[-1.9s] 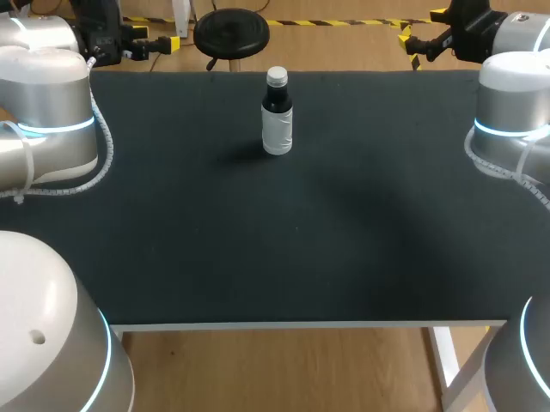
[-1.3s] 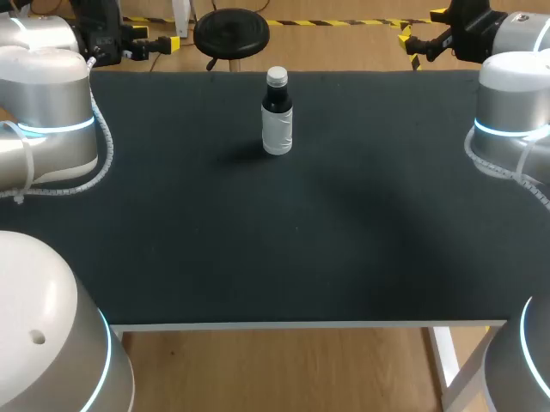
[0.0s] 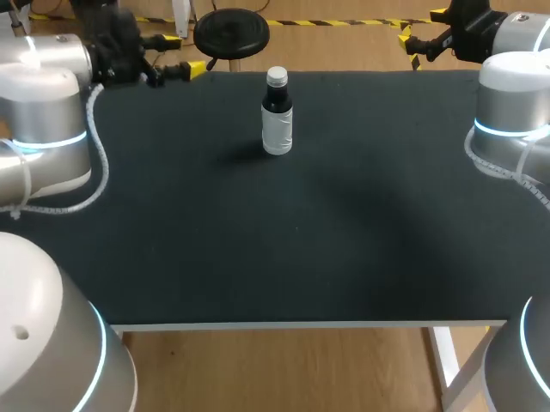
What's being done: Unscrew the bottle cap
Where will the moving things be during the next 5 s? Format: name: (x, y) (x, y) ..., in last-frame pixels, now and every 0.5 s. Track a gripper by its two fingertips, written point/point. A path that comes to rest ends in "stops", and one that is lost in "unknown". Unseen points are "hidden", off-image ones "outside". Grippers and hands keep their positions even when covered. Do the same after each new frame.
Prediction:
robot's left gripper: (183, 41)/(202, 62) (213, 59)/(220, 86) (223, 70)/(227, 95) (243, 76)/(245, 100) (261, 76)/(260, 99) (269, 77)/(265, 100) (279, 77)/(273, 101) (288, 77)/(281, 101) (290, 78)/(283, 100) (288, 82)/(284, 93) (286, 83)/(282, 93)

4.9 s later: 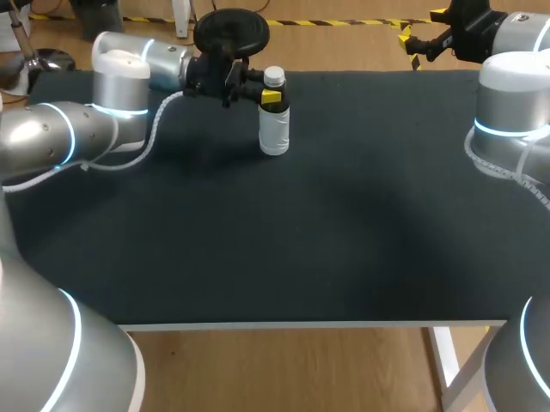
robot's right gripper: (399, 37)/(428, 15) (399, 37)/(428, 15) (399, 37)/(428, 15) (366, 31)/(393, 10) (314, 52)/(341, 32) (285, 66)/(311, 47) (268, 72)/(295, 54) (259, 77)/(284, 59) (253, 79)/(278, 61) (253, 78)/(274, 63) (259, 72)/(269, 64)

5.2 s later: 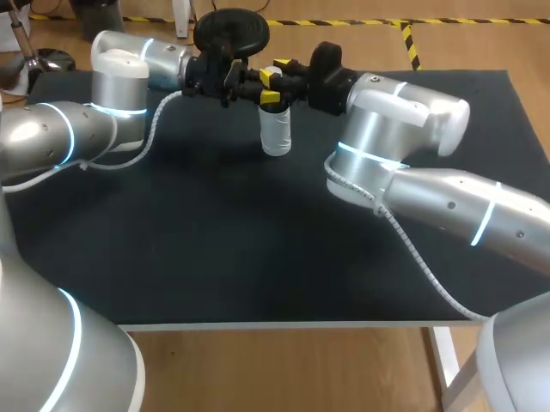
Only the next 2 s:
white bottle cap: (272, 76) (274, 75) (276, 74) (278, 62) (312, 54)
robot's right gripper: (259, 72)/(270, 64) (261, 73)/(269, 64) (266, 73)/(269, 63) (271, 59)/(269, 49) (297, 47)/(292, 37)

